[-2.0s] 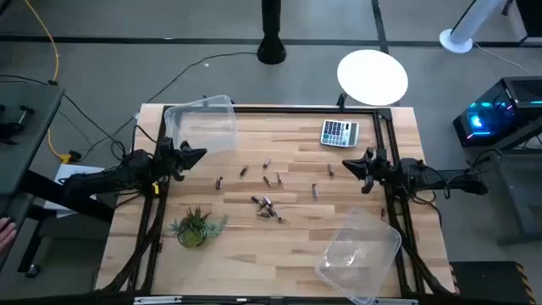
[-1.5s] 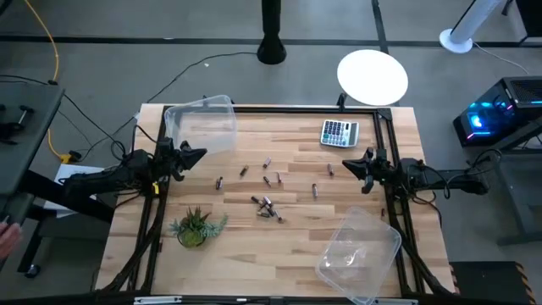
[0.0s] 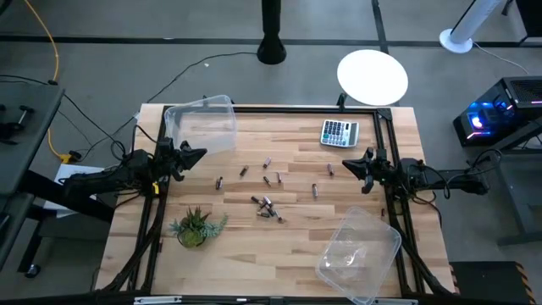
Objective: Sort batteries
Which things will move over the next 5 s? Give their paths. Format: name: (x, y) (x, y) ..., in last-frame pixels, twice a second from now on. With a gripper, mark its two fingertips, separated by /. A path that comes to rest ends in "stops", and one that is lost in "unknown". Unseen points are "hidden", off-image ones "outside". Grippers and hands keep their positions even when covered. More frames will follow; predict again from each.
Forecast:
robot's left gripper: (207, 151)/(207, 151) (201, 141)/(201, 141) (177, 116)/(177, 116) (258, 128)/(259, 128) (239, 161)/(240, 161) (236, 176)/(239, 180) (242, 167)/(249, 173) (241, 175)/(245, 178) (250, 155)/(251, 156) (206, 121)/(211, 124) (217, 140)/(226, 147)
robot's right gripper: (342, 162)/(342, 162) (342, 162)/(342, 162) (342, 162)/(342, 162) (363, 139)/(363, 139) (339, 138)/(339, 138) (336, 134)/(339, 132) (337, 130)/(341, 127) stops

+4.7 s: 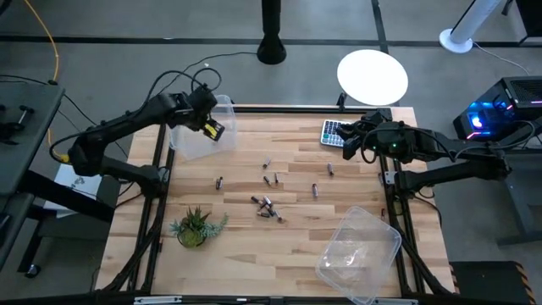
black and copper battery: (218, 184) hidden hidden hidden hidden hidden hidden hidden hidden hidden (218, 128)
thin black battery: (220, 181) hidden hidden hidden hidden hidden hidden hidden (242, 171) (247, 171) (250, 171)
robot's left gripper: (204, 123)/(213, 128) (213, 170)/(222, 175) (204, 182)/(216, 183) (208, 180)/(219, 182) (198, 180)/(210, 182) (201, 182)/(211, 187) (206, 186)/(207, 186) (230, 173)/(230, 174) (220, 119)/(223, 121) (240, 156)/(244, 168) (257, 196)/(251, 208)

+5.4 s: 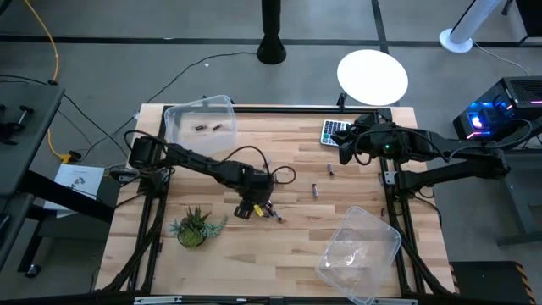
silver and purple battery: (268, 202) (271, 200) (277, 198) (283, 196) (287, 193) (290, 191) stops
robot's left gripper: (258, 195)/(254, 207) (249, 193)/(249, 195) (224, 129)/(225, 131) (214, 120)/(220, 126) (255, 157)/(255, 171) (267, 178)/(262, 189) (271, 177)/(267, 188) (257, 180)/(257, 182) (232, 129)/(232, 130) (212, 119)/(217, 124) (241, 165)/(242, 178)

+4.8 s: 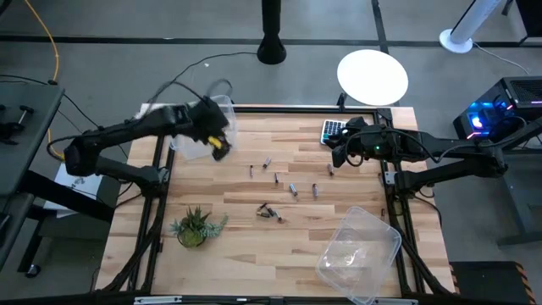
black and copper battery: (262, 207) hidden hidden hidden hidden hidden hidden hidden (214, 151) stops
black and copper battery: (269, 211) (269, 211) (269, 211) (269, 211) (269, 211) (269, 211) (269, 211) hidden hidden (279, 204) (291, 200)
thin black battery: (279, 218) (279, 218) (279, 218) (279, 218) (279, 218) (279, 218) (279, 218) (279, 218) (279, 218) (284, 215) (299, 211)
robot's left gripper: (226, 138)/(231, 147) (255, 193)/(255, 206) (259, 199)/(263, 210) (255, 196)/(257, 199) (256, 174)/(256, 174) (205, 123)/(208, 126) (240, 140)/(242, 153) (260, 206)/(255, 219) (262, 209)/(260, 221) (252, 201)/(252, 203) (221, 128)/(222, 130)
robot's right gripper: (324, 140)/(328, 137) (325, 142)/(329, 138) (328, 145)/(332, 141) (328, 144)/(332, 141) (329, 142)/(333, 138) (330, 139)/(334, 136) (329, 141)/(333, 137) (331, 144)/(335, 141) (332, 147)/(336, 143) (334, 148)/(338, 144) (333, 142)/(337, 138)

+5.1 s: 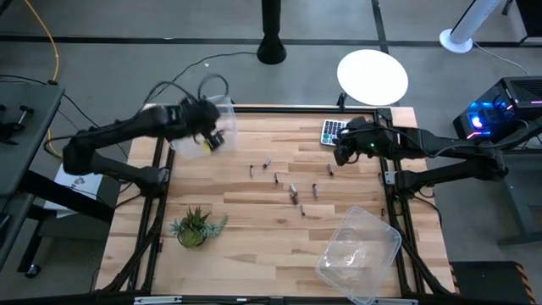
thin black battery: (302, 210) (315, 208) (328, 205) (339, 204) (347, 203) (350, 202) stops
silver and purple battery: (293, 190) hidden hidden hidden hidden hidden hidden (303, 185) stops
robot's left gripper: (213, 120)/(214, 121) (221, 119)/(228, 129) (229, 116)/(236, 128) (230, 115)/(237, 127) (230, 115)/(237, 127) (230, 115)/(237, 127) (217, 97)/(226, 108) (184, 76)/(193, 84) (192, 75)/(201, 82) (194, 102)/(206, 110) (217, 125)/(218, 126)
robot's right gripper: (332, 140)/(336, 136) (329, 144)/(332, 142) (307, 198)/(310, 194) (304, 199)/(308, 196) (296, 196)/(300, 193) (295, 201)/(298, 197) (279, 178)/(280, 177) (233, 128)/(233, 127) (211, 122)/(217, 116) (252, 92)/(259, 83) (308, 85)/(316, 76)

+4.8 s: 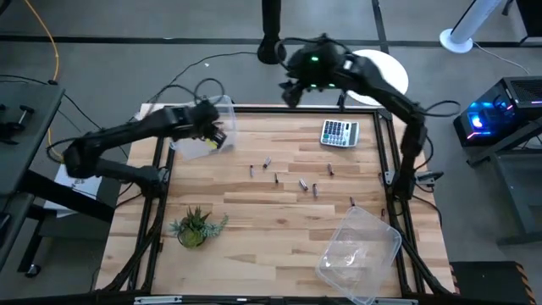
black and copper battery: (217, 124) hidden hidden hidden (226, 141) stops
black and copper battery: (227, 148) hidden hidden hidden (228, 159) (228, 159) (228, 159) (228, 159) hidden (228, 159) (228, 159)
silver and purple battery: (267, 163) (267, 163) (267, 163) (267, 163) (267, 163) hidden hidden hidden hidden (335, 232) (351, 231)
robot's left gripper: (208, 125)/(213, 128) (226, 136)/(226, 136) (233, 122)/(233, 122) (276, 130)/(278, 136) (268, 144)/(277, 153) (262, 156)/(271, 165) (262, 159)/(268, 164) (274, 155)/(275, 156) (322, 175)/(322, 176) (334, 236)/(333, 238) (351, 230)/(350, 232)
robot's right gripper: (283, 86)/(289, 77) (349, 86)/(359, 77) (378, 81)/(389, 74) (372, 86)/(382, 78) (364, 89)/(374, 81) (360, 92)/(369, 83) (360, 92)/(369, 83) (360, 92)/(369, 83) (359, 91)/(370, 84) (344, 94)/(354, 88) (345, 95)/(355, 88)

